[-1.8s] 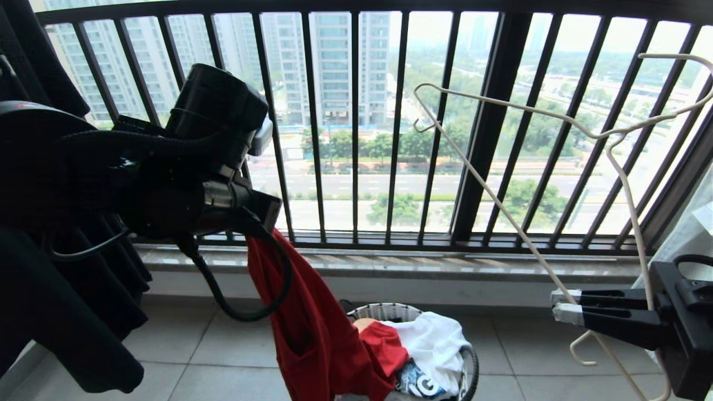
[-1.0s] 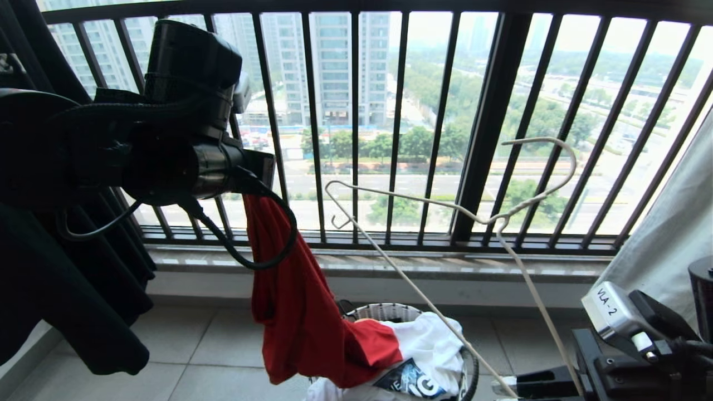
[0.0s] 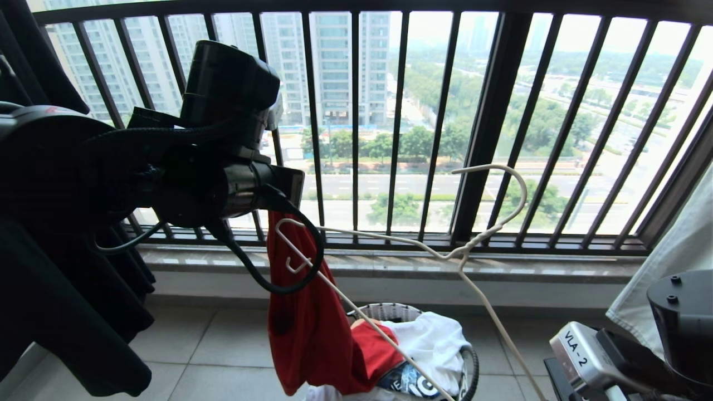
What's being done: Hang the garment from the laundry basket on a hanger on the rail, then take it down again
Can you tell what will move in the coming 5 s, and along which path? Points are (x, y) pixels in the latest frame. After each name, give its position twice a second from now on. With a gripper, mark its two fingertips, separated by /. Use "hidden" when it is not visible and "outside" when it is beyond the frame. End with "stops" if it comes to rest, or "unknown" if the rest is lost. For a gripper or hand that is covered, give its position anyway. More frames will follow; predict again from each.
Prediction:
red T-shirt: (324, 315) (324, 319) (325, 320) (331, 328) (333, 326) (331, 324) (336, 327) (346, 329) (367, 327) (368, 319) (375, 317)
white wire hanger: (437, 307) (437, 305) (445, 292) (446, 295) (445, 313) (443, 320) (443, 318) (444, 312) (444, 299) (433, 283) (429, 277)
robot's left gripper: (279, 181)/(282, 181) (290, 184)/(292, 184) (288, 190)/(291, 191) (302, 191)/(305, 191) (316, 188)/(319, 189) (316, 183)/(319, 184) (346, 201)/(349, 202) (375, 218)/(378, 220) (400, 218)/(404, 219) (406, 208)/(410, 209) (416, 215)/(420, 217)
robot's right gripper: outside outside outside/(471, 397) outside/(473, 398) outside outside outside outside outside/(473, 400) (448, 384)/(449, 373) (446, 374)/(447, 363)

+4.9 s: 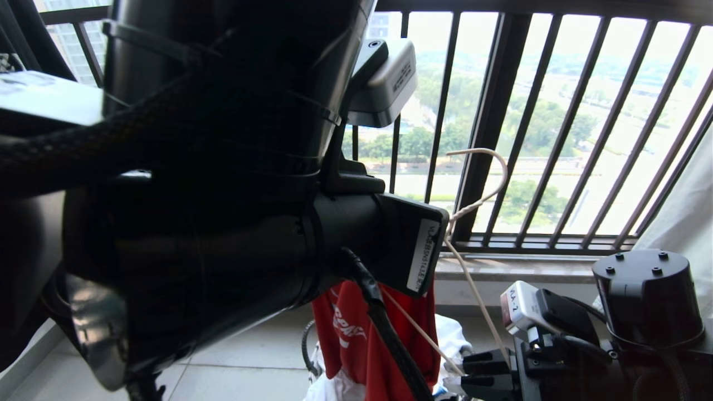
red T-shirt: (375, 319) (373, 315) (375, 319) (377, 315) (378, 301) (386, 279) (389, 255) (382, 249) (371, 255) (355, 254) (331, 245)
white wire hanger: (430, 280) (425, 271) (425, 272) (432, 266) (440, 255) (455, 234) (460, 228) (458, 230) (457, 233) (454, 238) (450, 243)
robot's left gripper: (413, 213)/(417, 214) (424, 228)/(428, 229) (449, 236)/(453, 237) (456, 233)/(460, 235) (463, 226)/(467, 228) (434, 204)/(438, 205) (380, 116)/(384, 117) (310, 61)/(314, 62) (325, 99)/(328, 101) (367, 139)/(371, 141) (283, 100)/(286, 101)
robot's right gripper: (447, 377)/(448, 366) (438, 364)/(439, 354) (437, 371)/(438, 360) (443, 374)/(444, 363) (444, 360)/(445, 349) (456, 324)/(457, 314) (460, 313)/(462, 304) (460, 322)/(461, 313) (460, 322)/(462, 313) (460, 327)/(462, 317) (460, 332)/(461, 323)

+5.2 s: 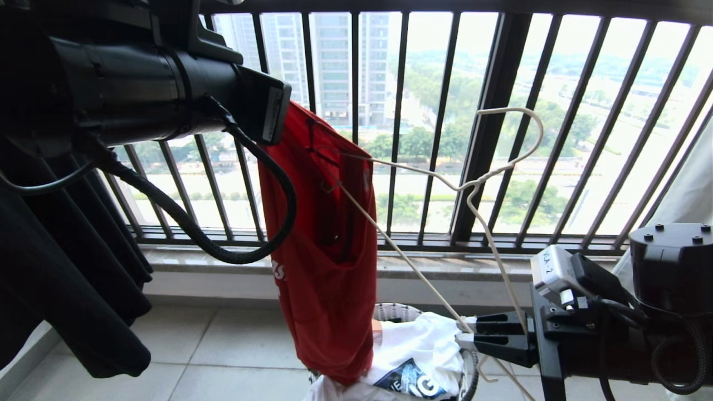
red T-shirt: (322, 242) (322, 250) (317, 261) (311, 272) (304, 284) (305, 288) (311, 294) (322, 305) (328, 304) (333, 303) (336, 297)
white wire hanger: (449, 245) (443, 256) (438, 265) (434, 273) (430, 282) (428, 287) (430, 293) (440, 290) (445, 289) (449, 289) (449, 295)
robot's left gripper: (274, 91)/(277, 92) (278, 92)/(281, 93) (293, 112)/(296, 113) (256, 121)/(258, 122) (264, 129)/(267, 130) (268, 138)/(271, 139) (291, 147)/(294, 148) (311, 168)/(314, 169) (308, 179)/(310, 181) (332, 173)/(334, 174) (350, 154)/(352, 155)
robot's right gripper: (459, 335)/(461, 325) (458, 345)/(459, 335) (448, 382)/(448, 370) (450, 387)/(450, 374) (450, 385)/(451, 372) (451, 389)/(451, 377) (453, 392)/(453, 379) (472, 370)/(472, 359) (482, 362)/(482, 351) (484, 356)/(484, 346) (477, 376)/(477, 364)

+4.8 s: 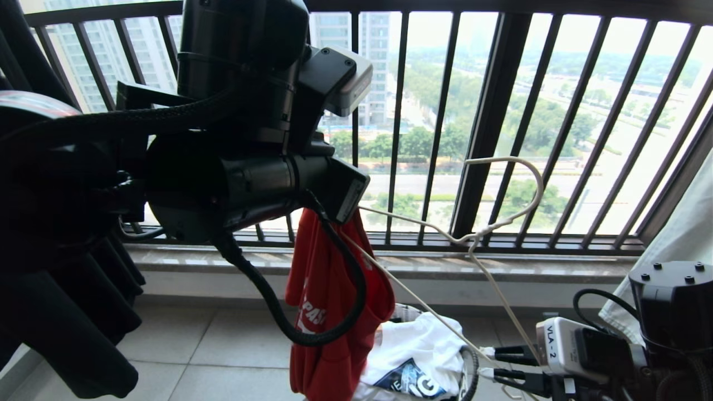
red T-shirt: (336, 302) (340, 296) (358, 314) (376, 322) (383, 324) (390, 325) (394, 323) (387, 311) (385, 299) (366, 287) (333, 272)
white wire hanger: (452, 288) (446, 300) (450, 289) (455, 275) (455, 274) (456, 273) (455, 272) (449, 272) (443, 270) (425, 255) (384, 237)
robot's left gripper: (346, 165)/(348, 166) (361, 147)/(364, 148) (405, 182)/(408, 183) (432, 200)/(435, 201) (469, 213)/(473, 215) (498, 211)/(502, 213) (496, 223)/(504, 228) (449, 213)/(520, 258) (335, 190)/(378, 217) (267, 167)/(269, 168) (200, 142)/(202, 143)
robot's right gripper: (480, 367)/(480, 356) (474, 384)/(474, 372) (476, 367)/(476, 356) (475, 358)/(476, 347) (473, 368)/(473, 355) (467, 385)/(466, 372) (466, 385)/(465, 372) (467, 382)/(465, 369) (466, 379)/(465, 366) (452, 365)/(451, 352) (407, 349)/(407, 337)

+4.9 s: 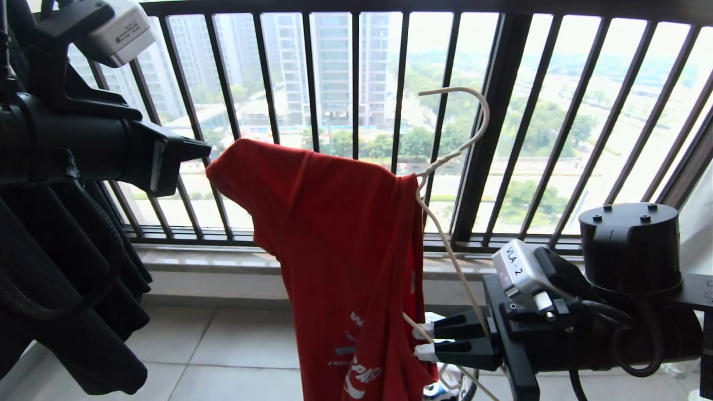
red T-shirt: (340, 270) (316, 278) (294, 306) (289, 319) (287, 342) (286, 340) (285, 337) (284, 337) (284, 339) (283, 340) (266, 349)
white wire hanger: (390, 233) (367, 249) (345, 290) (346, 306) (349, 330) (350, 329) (351, 328) (352, 327) (354, 326) (351, 325) (338, 327)
robot's left gripper: (211, 146)/(213, 147) (193, 139)/(195, 140) (185, 154)/(186, 156) (202, 220)/(202, 223) (222, 267)/(221, 271) (235, 280)/(234, 285) (253, 230)/(244, 287) (280, 236)/(271, 316) (297, 254)/(288, 340) (302, 260)/(293, 350) (300, 290)/(297, 319)
robot's right gripper: (416, 348)/(416, 335) (399, 367)/(399, 354) outside/(397, 392) outside outside outside outside outside outside stops

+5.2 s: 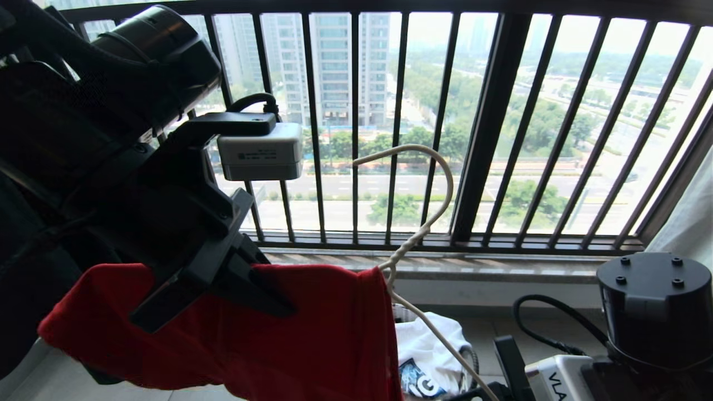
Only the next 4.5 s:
red T-shirt: (255, 353) (254, 350) (253, 348) (252, 344) (249, 323) (247, 302) (245, 283) (246, 273) (247, 264) (245, 257)
white wire hanger: (331, 327) (328, 320) (326, 312) (322, 303) (311, 262) (299, 221) (289, 184) (289, 168) (289, 152) (286, 141)
robot's left gripper: (299, 300)/(298, 309) (297, 302)/(296, 310) (298, 299)/(297, 307) (296, 291)/(296, 299) (305, 250)/(306, 255) (296, 229)/(298, 234) (274, 189)/(276, 193) (286, 157)/(289, 161) (276, 153)/(279, 157) (268, 152)/(271, 156)
robot's right gripper: outside outside outside/(418, 374) outside/(436, 316) (473, 323)/(476, 243) (512, 231)/(518, 198) (502, 251)/(502, 250) (429, 318)/(429, 316) (398, 309)/(405, 289) (379, 284)/(397, 272)

